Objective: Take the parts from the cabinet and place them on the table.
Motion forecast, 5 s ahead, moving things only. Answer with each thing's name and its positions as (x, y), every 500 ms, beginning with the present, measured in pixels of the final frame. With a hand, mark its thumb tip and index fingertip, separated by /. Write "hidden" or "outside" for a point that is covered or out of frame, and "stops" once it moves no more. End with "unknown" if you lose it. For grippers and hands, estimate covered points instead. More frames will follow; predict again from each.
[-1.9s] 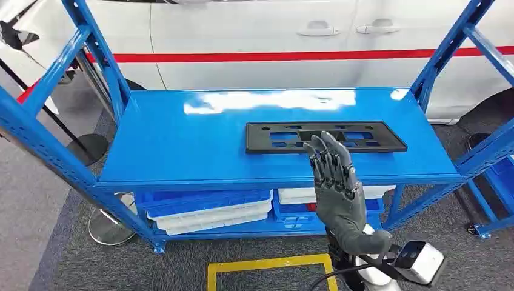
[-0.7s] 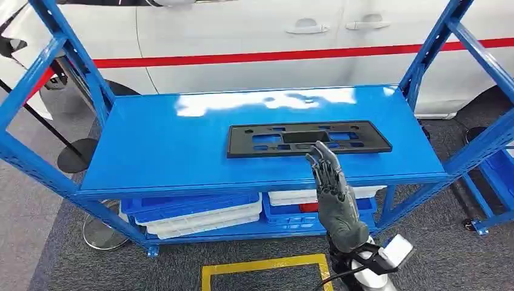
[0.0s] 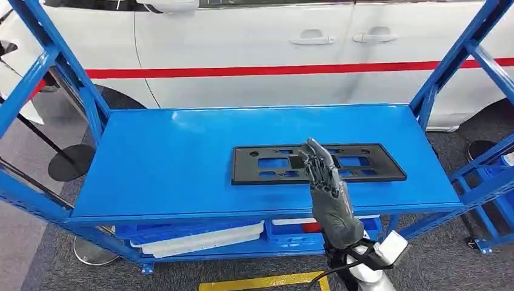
black plastic license plate holder: (316, 163) (314, 173) (312, 182) (307, 182) (302, 182) (305, 175) (317, 165) (328, 170) (315, 159) (319, 178) (320, 191)
right five-fingered robot hand: (357, 228)/(310, 140) (324, 224)/(308, 151) (292, 220)/(306, 162) (283, 213)/(285, 165) (274, 205)/(263, 167) (279, 192)/(264, 165) (298, 181)/(289, 163) (307, 183)/(298, 166) (309, 180)/(297, 156) (317, 196)/(303, 176) (321, 202)/(308, 184)

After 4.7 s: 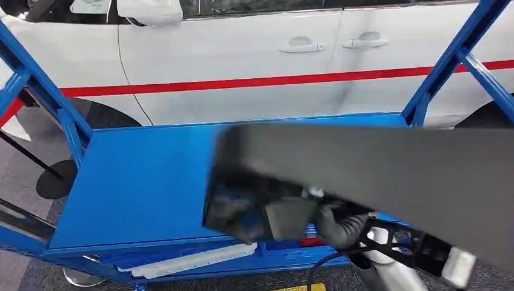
black plastic license plate holder: (329, 197) (314, 187) (299, 177) (290, 179) (297, 205) (299, 191) (296, 182) (295, 169) (290, 156) (294, 163) (302, 173)
right five-fingered robot hand: (323, 209)/(308, 193) (320, 198)/(307, 179) (317, 186)/(306, 164) (311, 192)/(302, 168) (313, 203)/(307, 182) (320, 195)/(310, 174) (326, 188)/(313, 164) (329, 178)/(316, 154) (323, 165)/(310, 142) (326, 167)/(312, 146) (334, 174)/(320, 154)

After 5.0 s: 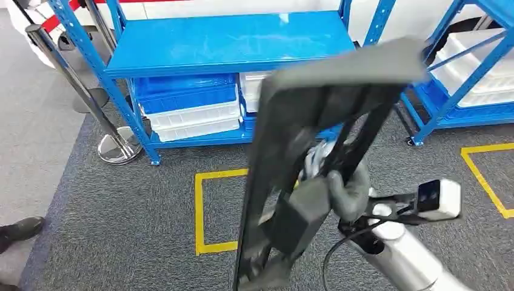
black plastic license plate holder: (302, 173) (304, 203) (320, 219) (320, 230) (324, 231) (329, 223) (326, 208) (329, 212) (335, 232) (342, 237) (339, 229)
right five-fingered robot hand: (334, 174)/(320, 154) (325, 196)/(320, 178) (335, 206)/(329, 195) (331, 216)/(328, 203) (334, 220)/(326, 202) (342, 218)/(326, 193) (349, 200)/(336, 183) (351, 201)/(339, 188) (349, 227)/(333, 202) (352, 236)/(335, 211) (351, 226)/(334, 204)

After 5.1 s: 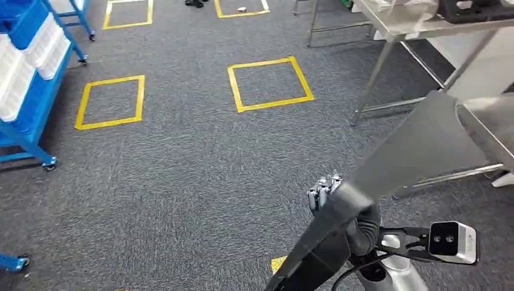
black plastic license plate holder: (337, 227) (330, 219) (329, 223) (330, 225) (313, 206) (305, 199) (298, 196) (293, 192) (297, 185) (301, 182) (305, 182)
right five-fingered robot hand: (351, 223)/(333, 202) (345, 216)/(328, 193) (343, 223)/(328, 194) (343, 225)/(332, 194) (328, 197)/(325, 178) (322, 186)/(320, 167) (317, 184)/(316, 164) (314, 181)/(314, 160) (316, 174)/(316, 155) (319, 170)/(319, 151) (323, 171)/(322, 152)

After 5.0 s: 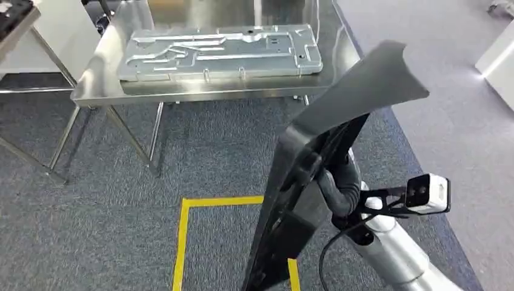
black plastic license plate holder: (305, 182) (299, 190) (305, 188) (310, 184) (316, 195) (323, 215) (333, 225) (350, 120) (355, 44) (315, 82) (285, 138)
right five-fingered robot hand: (323, 171)/(322, 152) (320, 178)/(319, 158) (325, 176)/(324, 156) (331, 170)/(329, 151) (331, 181)/(324, 162) (331, 201)/(316, 181) (335, 215)/(315, 191) (364, 98)/(364, 85) (375, 15)/(389, 8) (310, 66)/(316, 43) (255, 129)/(239, 94)

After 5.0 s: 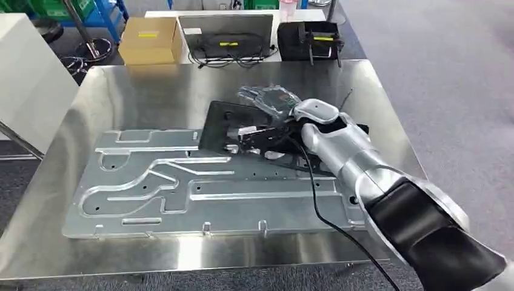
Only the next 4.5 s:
black plastic license plate holder: (285, 138) (285, 137) (294, 134) (299, 139) (296, 130) (288, 113) (280, 96) (271, 79) (275, 70) (260, 55)
right five-fingered robot hand: (255, 129)/(239, 94) (217, 133)/(192, 109) (240, 96)/(221, 45) (375, 193)/(436, 121) (418, 237)/(502, 173) outside outside outside outside outside

